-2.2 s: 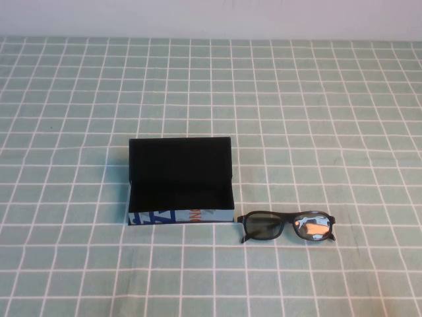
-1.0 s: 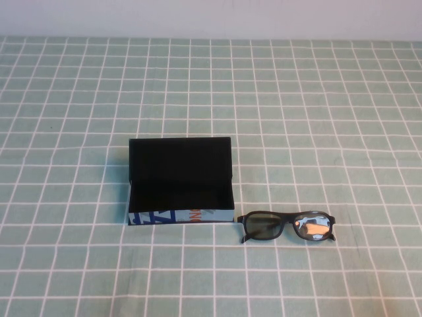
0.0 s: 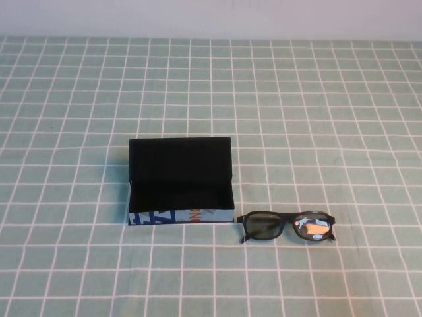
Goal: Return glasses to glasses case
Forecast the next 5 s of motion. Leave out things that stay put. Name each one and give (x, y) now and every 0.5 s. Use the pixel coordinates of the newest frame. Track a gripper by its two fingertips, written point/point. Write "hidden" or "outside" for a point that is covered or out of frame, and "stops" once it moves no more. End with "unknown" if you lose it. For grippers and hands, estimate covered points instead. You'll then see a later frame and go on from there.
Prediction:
black sunglasses: (287, 226) (287, 226) (287, 226) (287, 226) (287, 226) (287, 226) (287, 226) (287, 226) (287, 226) (289, 215) (240, 162)
robot's left gripper: outside outside outside outside outside outside (18, 173)/(18, 173) (39, 160)/(39, 160) (47, 169)/(47, 169) (43, 167)/(44, 167) (38, 167)/(38, 167)
robot's right gripper: outside outside outside outside outside (358, 119)/(358, 119) (303, 194)/(304, 189) (287, 209)/(288, 195) (282, 229)/(283, 216) (286, 224)/(286, 223) (239, 143)/(239, 142)

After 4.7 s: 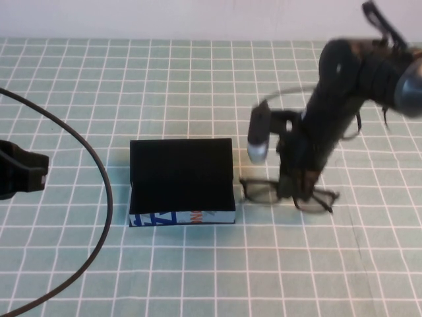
black sunglasses: (289, 195) (207, 140) (190, 186) (185, 195) (183, 199) (184, 201) stops
robot's left gripper: (43, 167)/(44, 167) (36, 166)/(36, 166) (35, 166)/(35, 166) (35, 167)/(35, 167) (47, 178)/(47, 178) (142, 218)/(142, 219) (166, 221)/(166, 221) (166, 222)/(166, 222) (176, 231)/(176, 231) stops
robot's right gripper: (282, 196)/(282, 195) (201, 140)/(201, 139) (186, 185)/(186, 184) (179, 192)/(179, 190) (184, 169)/(185, 162) (216, 92)/(216, 92) (220, 116)/(220, 116) (232, 135)/(232, 135) (227, 138)/(227, 138) (225, 136)/(225, 136) (222, 142)/(222, 142)

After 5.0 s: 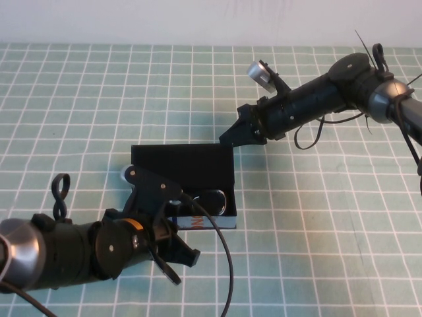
black and blue glasses case: (183, 187) (182, 182) (181, 182) (181, 189) (180, 196) stops
robot's left gripper: (175, 230)/(175, 230) (175, 229)/(175, 229) (174, 226)/(174, 226) (174, 225)/(174, 225) (174, 225)/(174, 225) (177, 228)/(177, 228) (177, 200)/(177, 200) (114, 224)/(114, 225) (40, 167)/(40, 167) outside outside
robot's right gripper: (222, 142)/(222, 142) (211, 144)/(211, 144) (210, 150)/(210, 150) (196, 165)/(196, 165) (182, 190)/(182, 190) (182, 190)/(182, 190) (202, 55)/(202, 55) outside (400, 48)/(400, 48) outside outside

